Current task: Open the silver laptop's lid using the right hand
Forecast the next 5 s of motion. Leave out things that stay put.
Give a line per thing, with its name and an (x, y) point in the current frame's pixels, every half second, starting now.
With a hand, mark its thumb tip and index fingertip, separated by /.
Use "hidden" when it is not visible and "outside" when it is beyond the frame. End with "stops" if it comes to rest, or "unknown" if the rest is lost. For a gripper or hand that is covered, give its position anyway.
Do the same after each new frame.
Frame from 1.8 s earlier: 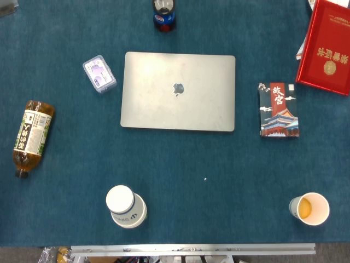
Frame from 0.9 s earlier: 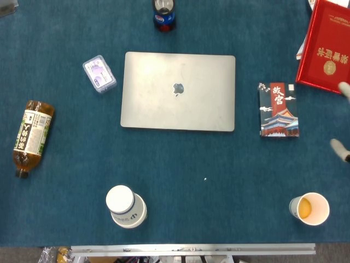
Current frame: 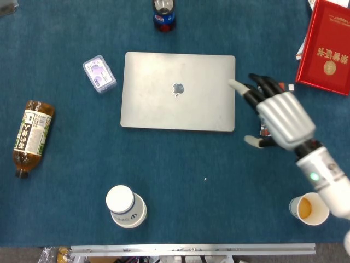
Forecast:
silver laptop: (178, 91) (178, 91) (178, 91) (178, 91) (178, 91) (178, 91) (177, 87) (175, 83) (176, 82) (179, 81) (179, 81)
left robot hand: outside outside outside outside outside outside outside outside (2, 155)/(10, 121) (32, 153)/(50, 120) (61, 151)/(81, 123)
right robot hand: (246, 138)/(230, 82) (211, 132)/(189, 81) (198, 132)/(175, 85) (187, 132)/(162, 88) (179, 133)/(154, 90) (177, 132)/(151, 89) (172, 124)/(149, 89) (168, 114)/(145, 80) (172, 100)/(149, 66) (178, 91)/(154, 55) (177, 87)/(155, 50)

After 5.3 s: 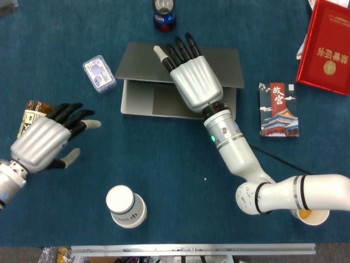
silver laptop: (179, 81) (179, 81) (179, 81) (179, 81) (179, 82) (180, 82) (181, 81) (181, 75) (182, 65) (183, 61) (183, 61)
left robot hand: (78, 150)/(100, 124) (93, 147)/(115, 123) (106, 139)/(129, 117) (114, 135)/(134, 113) stops
right robot hand: (177, 85)/(155, 47) (178, 84)/(156, 46) (178, 84)/(156, 45) (176, 84)/(154, 46) (176, 82)/(153, 44) (183, 72)/(161, 32) (195, 56)/(173, 15) (209, 36)/(189, 0) (221, 17)/(204, 0) (234, 6)/(220, 0) (230, 9)/(214, 0)

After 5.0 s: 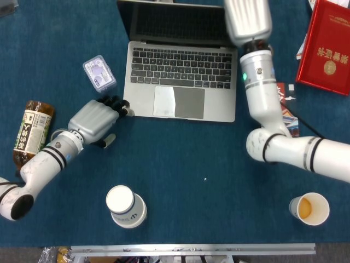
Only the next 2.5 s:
left robot hand: (114, 135)/(133, 114) (97, 123)/(115, 96) (60, 109)/(73, 76) (25, 111)/(34, 75) outside outside
right robot hand: (230, 9)/(214, 0) (228, 20)/(215, 0) (289, 33)/(281, 0) (332, 55)/(330, 0) outside outside

